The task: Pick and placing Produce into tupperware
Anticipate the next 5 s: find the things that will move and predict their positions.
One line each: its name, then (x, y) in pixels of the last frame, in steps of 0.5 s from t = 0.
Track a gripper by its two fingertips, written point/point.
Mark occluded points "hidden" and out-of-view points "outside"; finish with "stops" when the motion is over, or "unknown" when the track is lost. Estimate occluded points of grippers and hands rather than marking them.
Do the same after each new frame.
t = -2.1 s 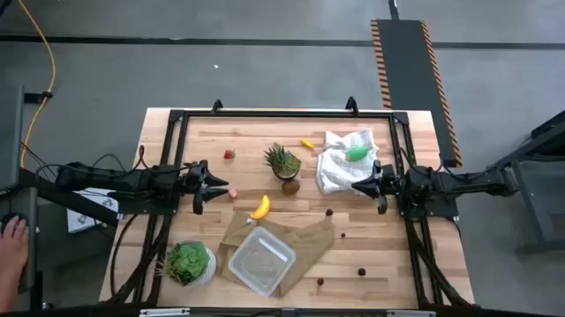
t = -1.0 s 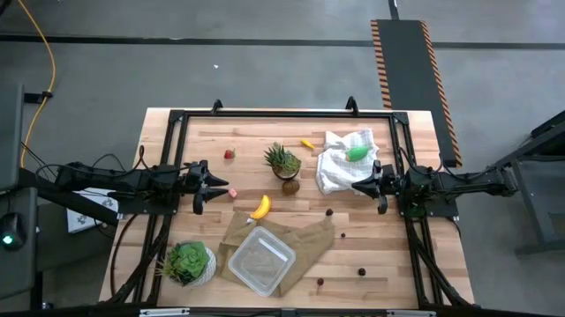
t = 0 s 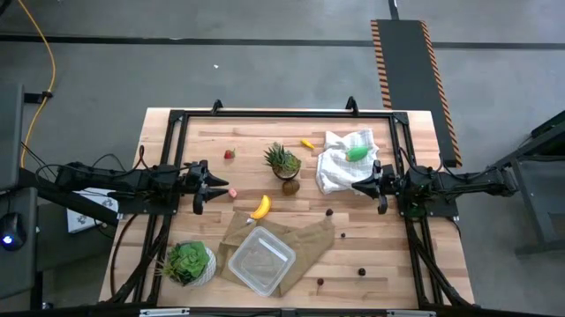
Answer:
robot's left gripper: (229, 185)/(229, 192) (229, 189)/(228, 192) (228, 190)/(229, 190) (229, 187)/(229, 185) (229, 183)/(229, 182) (216, 158)/(213, 158) (177, 128)/(178, 132) (187, 127)/(189, 132) (210, 124)/(213, 131) (212, 110)/(216, 113) (208, 119)/(212, 122)
robot's right gripper: (351, 186)/(351, 185) (351, 185)/(351, 185) (351, 179)/(351, 179) (367, 146)/(367, 146) (381, 132)/(381, 132) (392, 117)/(393, 117) (384, 114)/(384, 114) (363, 103)/(363, 103) (359, 100)/(359, 100) (361, 104)/(361, 104) (351, 131)/(355, 128)

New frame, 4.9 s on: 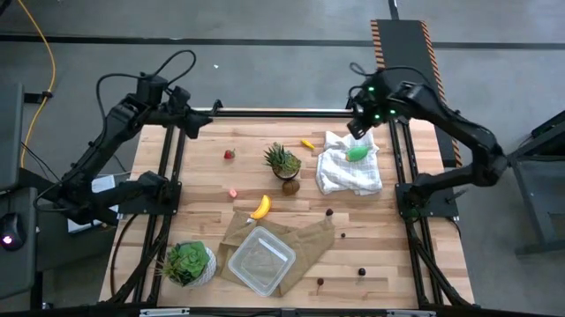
green toy vegetable: (357, 153) (357, 153) (357, 153) (357, 153) (357, 153) (357, 154) (357, 154) (357, 154) (356, 154) (352, 149) (338, 133)
robot's left gripper: (209, 117)/(212, 121) (206, 126)/(210, 129) (205, 128)/(209, 131) (204, 128)/(208, 129) (201, 126)/(205, 129) (198, 132)/(203, 135) stops
robot's right gripper: (352, 126)/(355, 124) (355, 146)/(358, 139) (349, 143)/(357, 140) (351, 139)/(359, 139) (356, 136)/(364, 140) (354, 145)/(367, 152) (352, 149)/(364, 158) (351, 152)/(361, 161) (350, 151)/(360, 159) (348, 150)/(356, 156) (332, 131)/(340, 137)

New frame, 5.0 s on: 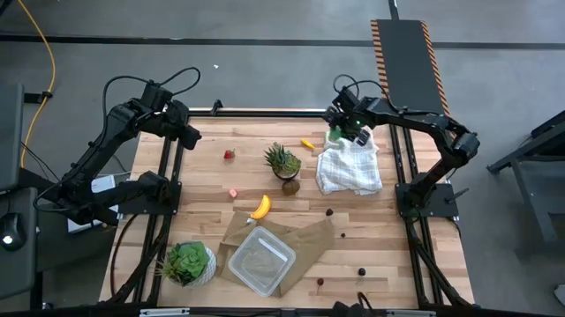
green toy vegetable: (336, 131) (304, 117) (285, 124) (274, 142) (271, 178) (261, 215) (258, 238) (264, 248) (265, 254) (265, 257) (264, 260)
robot's left gripper: (196, 135)/(201, 137) (199, 136)/(203, 139) (210, 136)/(212, 137) (210, 144)/(210, 145) (193, 160)/(191, 162) (186, 167)/(184, 170) (182, 171)/(180, 175) stops
robot's right gripper: (330, 129)/(338, 135) (297, 113)/(303, 118) (279, 126)/(283, 127) (272, 145)/(272, 143) (268, 185)/(267, 182) (259, 225)/(261, 218) (256, 250)/(261, 241) (267, 257)/(272, 246) (265, 262)/(269, 251) (267, 264)/(271, 254) (268, 266)/(271, 255)

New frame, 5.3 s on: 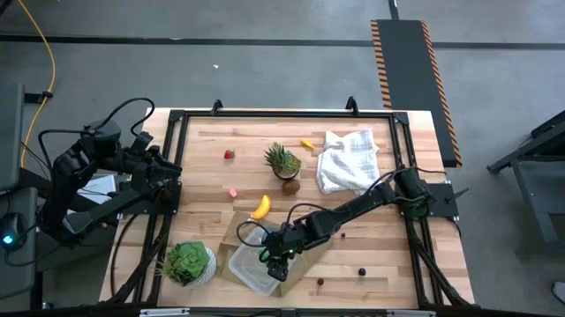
green toy vegetable: (264, 262) (258, 271) (255, 275) stops
robot's left gripper: (182, 170)/(181, 173) (183, 170)/(181, 174) (183, 169)/(182, 174) (194, 157)/(193, 162) (204, 145)/(205, 149) (210, 145)/(212, 148) stops
robot's right gripper: (268, 267)/(272, 254) (259, 258)/(264, 245) (253, 208)/(261, 196) (279, 159)/(289, 150) (303, 138)/(314, 130) (311, 136)/(320, 127) (308, 143)/(315, 134) (305, 147)/(313, 138) stops

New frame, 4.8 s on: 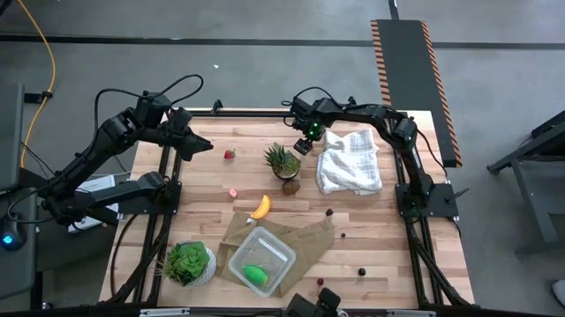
robot's right gripper: (304, 150)/(311, 141) (305, 149)/(311, 142) (305, 150)/(311, 142) (305, 150)/(311, 143) (306, 149)/(310, 144) (307, 149)/(311, 144) (307, 148)/(310, 144) (308, 147)/(310, 145) (307, 146)/(309, 145) (292, 126)/(293, 125) (285, 112)/(286, 110)

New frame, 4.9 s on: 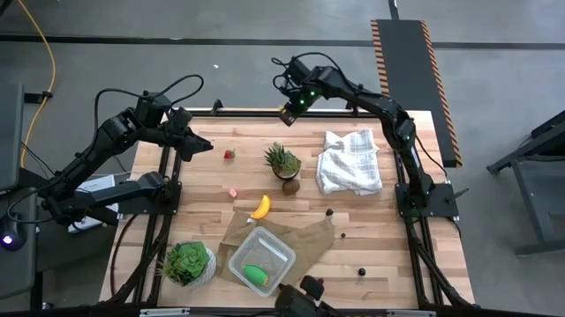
small yellow toy vegetable: (286, 111) (284, 97) (285, 108) (285, 119) (285, 140) (289, 194) (292, 230) (283, 247) (273, 251) (264, 254) (261, 252)
robot's left gripper: (210, 144)/(213, 147) (210, 144)/(213, 147) (210, 144)/(213, 147) (210, 142)/(212, 146) (210, 143)/(212, 146) (210, 143)/(212, 146) (209, 142)/(212, 145) (209, 142)/(212, 144) (210, 157)/(210, 160) (211, 175)/(210, 180) (226, 206)/(224, 213)
robot's right gripper: (286, 116)/(287, 115) (285, 103)/(287, 102) (291, 96)/(292, 95) (298, 96)/(299, 94) (286, 148)/(286, 145) (293, 202)/(292, 199) (298, 237)/(296, 234) (288, 251)/(287, 249) (275, 254)/(274, 252) (269, 257)/(269, 254) (268, 256)/(268, 253)

